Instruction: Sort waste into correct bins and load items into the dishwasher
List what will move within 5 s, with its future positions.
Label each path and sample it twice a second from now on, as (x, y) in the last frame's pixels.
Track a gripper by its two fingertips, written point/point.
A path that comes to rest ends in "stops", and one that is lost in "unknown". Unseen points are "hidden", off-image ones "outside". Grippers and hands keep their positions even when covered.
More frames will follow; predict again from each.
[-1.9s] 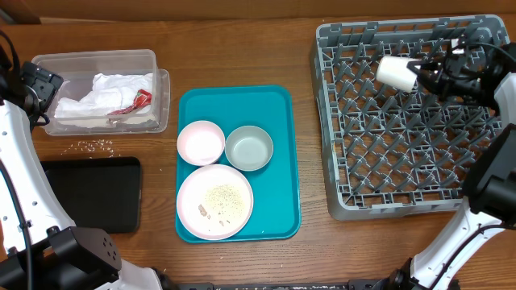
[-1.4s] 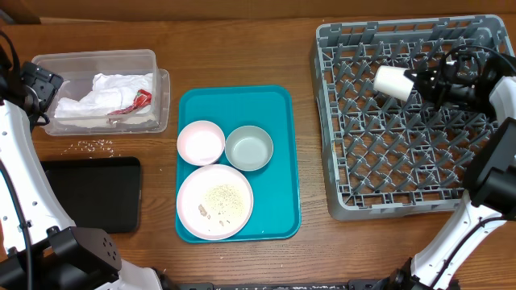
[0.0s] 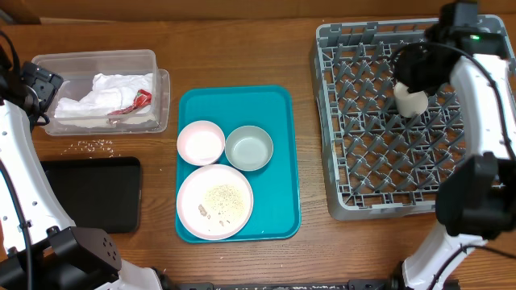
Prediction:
robot's right gripper: (395, 79)/(398, 81) (416, 98)/(416, 98) (430, 91)/(433, 93) (410, 103)/(412, 104) (413, 96)/(413, 96) (434, 94)/(434, 94) (341, 69)/(376, 81) (256, 101)/(294, 100) (238, 119)/(261, 122) (236, 122)/(253, 130) (232, 131)/(248, 138)

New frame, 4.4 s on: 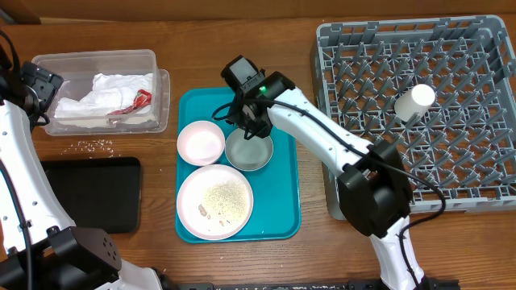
grey bowl: (249, 148) (254, 151) (259, 155) (265, 156) (270, 148) (282, 139) (319, 123) (357, 107) (386, 99) (401, 115) (396, 123)
robot's right gripper: (236, 120)/(254, 127) (234, 128)/(250, 136) (236, 137)/(248, 141) (249, 144)/(255, 145) (254, 151)/(254, 151) (257, 126)/(257, 126) (344, 55)/(344, 55) (368, 72)/(368, 72) (365, 85)/(365, 85) (415, 94)/(415, 94) (386, 108)/(386, 108)

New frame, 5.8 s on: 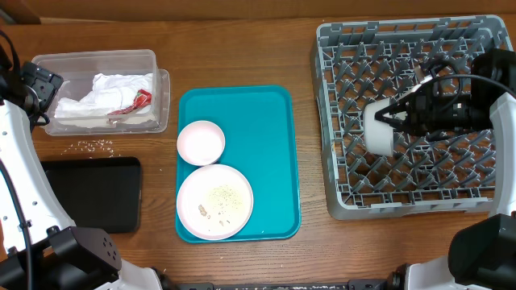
grey bowl: (379, 127) (364, 122) (376, 126) (384, 141) (391, 153) stops
small pink bowl: (201, 143) (201, 143) (201, 143) (201, 143) (201, 143) (201, 143) (201, 143) (201, 143) (206, 142) (218, 141) (242, 137)
robot's right gripper: (375, 118)/(376, 118) (363, 112)/(363, 112) (382, 114)/(382, 115) (419, 116)/(430, 128) (407, 130)/(411, 133) (397, 156)/(397, 156) (414, 135)/(414, 135) (267, 78)/(300, 79) (219, 119)/(243, 117) (220, 148)/(236, 146) (270, 118)/(282, 118)

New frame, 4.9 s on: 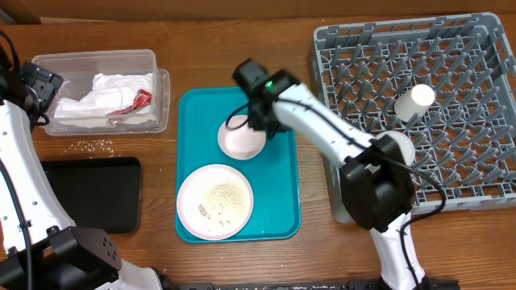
small pink bowl: (242, 137) (243, 138) (243, 138) (243, 138) (243, 137) (241, 134) (270, 95) (374, 45) (378, 39) (380, 44) (384, 48)
robot's right gripper: (264, 125)/(276, 126) (221, 111)/(243, 106) (208, 144)/(229, 135) (222, 141)/(229, 138) (222, 142)/(230, 139) (226, 141)/(227, 141) (239, 95)/(239, 95) (374, 29)/(374, 29) (376, 26)/(376, 26) (394, 34)/(394, 37) (393, 32)/(393, 34)

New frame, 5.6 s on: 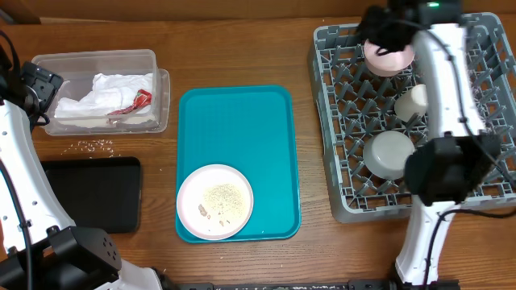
small pink bowl: (389, 54) (389, 55) (390, 59) (386, 56) (378, 48) (384, 53) (391, 67) (393, 74) stops
robot's right gripper: (357, 33)/(375, 39) (362, 46)/(382, 48) (369, 54)/(373, 55) (372, 32)/(372, 32) (386, 30)/(386, 30) (400, 35)/(400, 35) (416, 42)/(418, 52) (414, 53)/(414, 53) (387, 69)/(387, 69) (422, 78)/(422, 78) (313, 71)/(347, 77)

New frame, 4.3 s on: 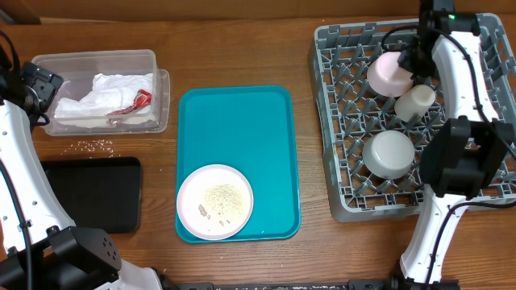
robot's left gripper: (24, 130)/(47, 88) (24, 130)/(47, 88) (24, 130)/(47, 88) (24, 130)/(47, 88) (51, 121)/(71, 79) (187, 128)/(217, 113) (242, 169)/(260, 165) (235, 178)/(250, 173) (233, 176)/(245, 171) (233, 179)/(244, 173) (238, 178)/(238, 178)
robot's right gripper: (421, 71)/(421, 71) (390, 67)/(392, 68) (269, 92)/(308, 89) (353, 61)/(393, 73) (382, 52)/(417, 72) stops

